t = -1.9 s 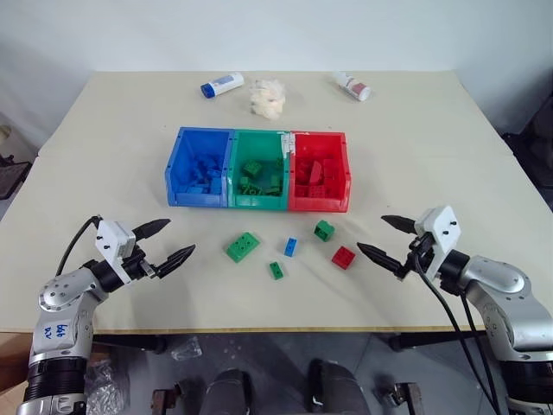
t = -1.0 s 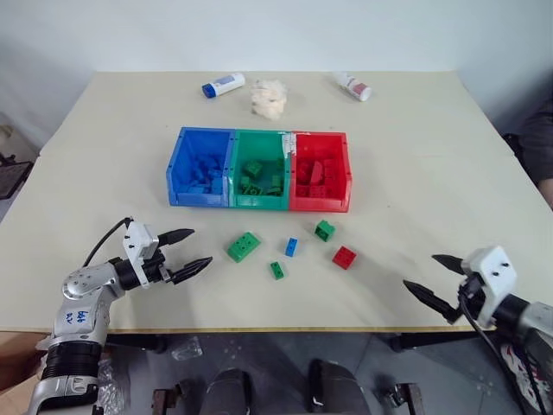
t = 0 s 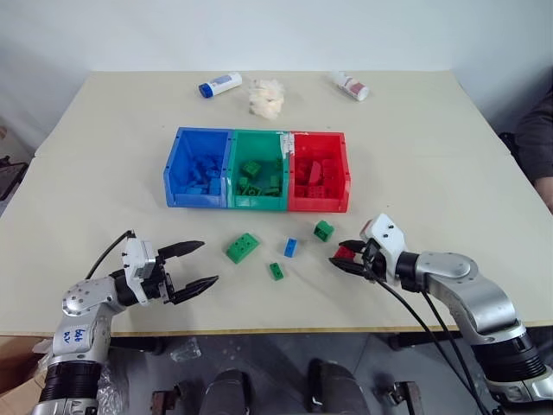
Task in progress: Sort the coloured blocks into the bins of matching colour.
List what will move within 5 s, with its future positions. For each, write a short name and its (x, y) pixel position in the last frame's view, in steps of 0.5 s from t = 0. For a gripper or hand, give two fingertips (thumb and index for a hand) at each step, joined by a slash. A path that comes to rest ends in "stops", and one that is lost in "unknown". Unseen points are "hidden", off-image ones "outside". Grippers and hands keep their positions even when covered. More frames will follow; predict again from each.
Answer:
red square block: (344, 255) (336, 227) (328, 198) (323, 176) stops
green square block: (323, 230) (321, 230) (319, 230) (318, 230) (320, 230) (319, 225) (301, 200) (276, 186) (251, 171) stops
left gripper: (205, 243)/(219, 277) (207, 239)/(220, 273) (209, 236)/(222, 269) (212, 232)/(223, 266) (213, 237)/(224, 271) (212, 240)/(225, 275) (214, 238)/(227, 273) (211, 239)/(223, 273) (208, 239)/(219, 274) (209, 243)/(220, 278) (213, 248)/(225, 284)
right gripper: (339, 244)/(328, 259) (351, 236)/(336, 255) (363, 228)/(343, 252) (387, 231)/(362, 260) (343, 222)/(321, 247) (323, 216)/(307, 231) (320, 202)/(308, 218) (336, 213)/(321, 238) (352, 224)/(334, 259) (331, 234)/(316, 265) (290, 236)/(279, 264)

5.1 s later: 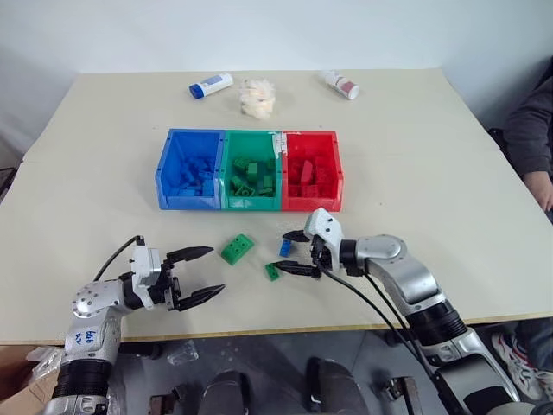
small blue block: (285, 247) (284, 247) (270, 238) (266, 233) (264, 233) (264, 233) (265, 233) (262, 233) stops
small green block: (271, 271) (271, 271) (270, 271) (272, 271) (270, 272) (270, 272) (270, 272) (261, 268) (260, 246) (248, 180) (248, 182)
left gripper: (213, 249)/(226, 285) (213, 244)/(226, 280) (214, 244)/(226, 279) (213, 242)/(226, 278) (212, 245)/(223, 281) (197, 247)/(202, 288) (185, 257)/(189, 299) (187, 261)/(190, 304) (193, 256)/(196, 300) (203, 251)/(205, 294) (197, 251)/(203, 290)
right gripper: (282, 236)/(271, 264) (282, 238)/(277, 253) (268, 229)/(263, 245) (272, 222)/(261, 256) (347, 256)/(341, 293) (334, 250)/(328, 289) (279, 254)/(275, 286) (268, 264)/(267, 274) (267, 240)/(263, 252) (262, 171)/(250, 192) (293, 202)/(283, 239)

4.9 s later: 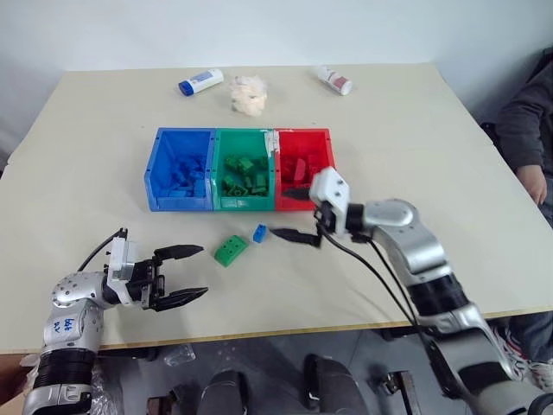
red square block: (314, 173) (315, 175) (322, 175) (321, 175) (323, 176) (327, 176) (322, 175) (321, 175) (325, 175) stops
green square block: (245, 165) (245, 165) (251, 165) (251, 165) (253, 165) hidden (253, 159) (254, 159) (257, 159) stops
small green block: (248, 182) (248, 182) (254, 182) (253, 182) (256, 182) (258, 182) (255, 183) (254, 184) (257, 184) stops
large green block: (231, 251) (231, 251) (236, 249) (235, 249) (242, 244) (247, 161) (250, 169) (253, 173) (256, 173) stops
left gripper: (204, 248)/(208, 289) (170, 260)/(182, 297) (190, 252)/(205, 286) (230, 242)/(243, 267) (231, 241)/(239, 254) (231, 163)/(245, 175) (223, 167)/(240, 192) (212, 191)/(232, 221) (223, 218)/(245, 246) (240, 232)/(262, 256) (246, 225)/(263, 241)
right gripper: (282, 193)/(270, 230) (340, 238)/(337, 278) (333, 233)/(329, 272) (328, 228)/(321, 268) (334, 227)/(324, 266) (358, 199)/(339, 232) (352, 195)/(333, 229) (346, 199)/(331, 234) (344, 205)/(332, 241) (344, 210)/(332, 246) (347, 209)/(334, 245)
person's hand: (543, 200)/(537, 205) (543, 200)/(537, 205) (550, 204)/(545, 209) (550, 203)/(543, 208) (551, 206)/(546, 211) (551, 208)/(550, 214) (550, 204)/(545, 209) (549, 204)/(544, 209) (551, 207)/(548, 212) (551, 206)/(547, 211) outside

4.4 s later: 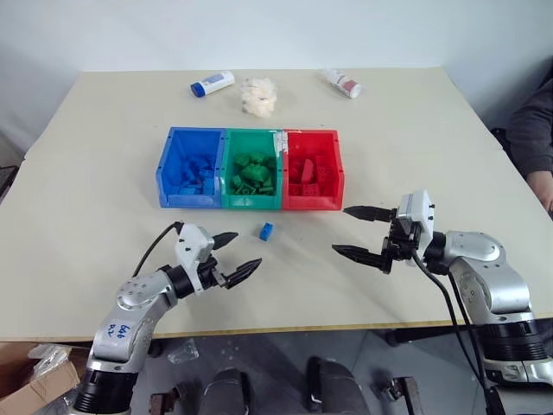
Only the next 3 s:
small blue block: (266, 231) (265, 224) (263, 218) (247, 197) (204, 172) (193, 178) (191, 178)
left gripper: (239, 233)/(262, 259) (245, 226)/(263, 244) (251, 219)/(264, 229) (241, 197)/(250, 202) (200, 161)/(223, 174) (178, 195)/(203, 219) (151, 223)/(174, 251)
right gripper: (343, 210)/(332, 246) (346, 209)/(334, 245) (350, 209)/(336, 244) (353, 207)/(337, 241) (353, 198)/(336, 232) (356, 201)/(340, 235) (360, 208)/(347, 242)

